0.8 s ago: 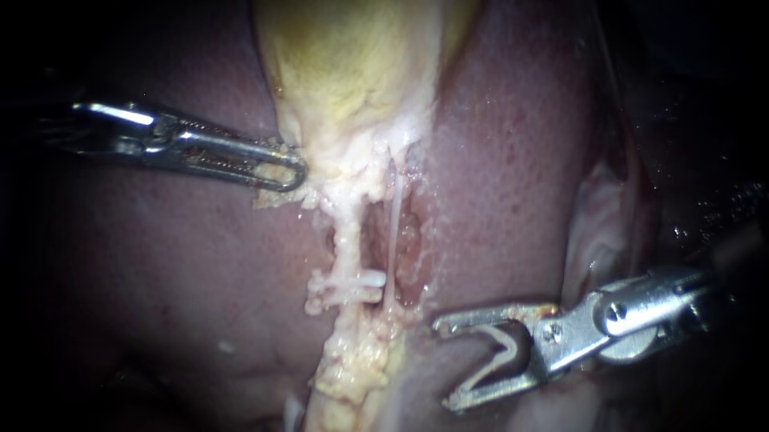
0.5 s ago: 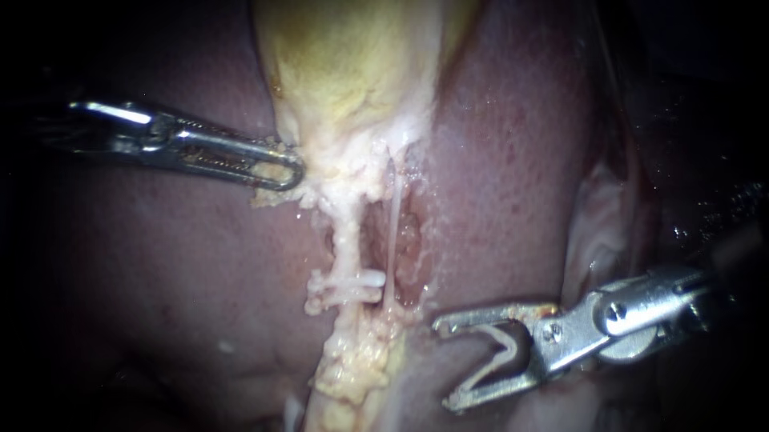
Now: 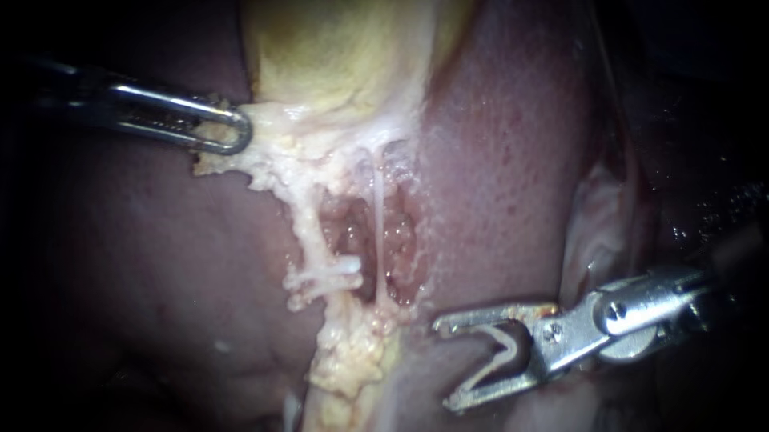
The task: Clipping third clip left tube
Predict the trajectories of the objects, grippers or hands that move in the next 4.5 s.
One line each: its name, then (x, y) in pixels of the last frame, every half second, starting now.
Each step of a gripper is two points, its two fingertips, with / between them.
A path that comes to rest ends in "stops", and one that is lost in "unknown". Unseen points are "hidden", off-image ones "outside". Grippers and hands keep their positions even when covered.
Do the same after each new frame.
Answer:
white surgical clip: (493, 359) (493, 359) (448, 317) (402, 283) (384, 257) (380, 251) (358, 252) (329, 244) (308, 236) (312, 224)
pale cystic duct with fatty tissue: (314, 234) (297, 228) (297, 229) (298, 230) (299, 231) (299, 232) (298, 233) (298, 232) (299, 230) (309, 225)
left gripper: (250, 134)/(246, 128) (231, 121)/(227, 116) (232, 124)/(228, 119) (234, 124)/(230, 120) (235, 126)/(231, 121) (236, 127)/(232, 122) stops
right gripper: (434, 325)/(447, 404) (434, 324)/(447, 404) (395, 284)/(401, 365) (353, 253)/(353, 330) (339, 228)/(336, 301) (336, 226)/(337, 294) (313, 228)/(315, 298) (280, 222)/(285, 294) (255, 214)/(262, 282) (254, 204)/(259, 268)

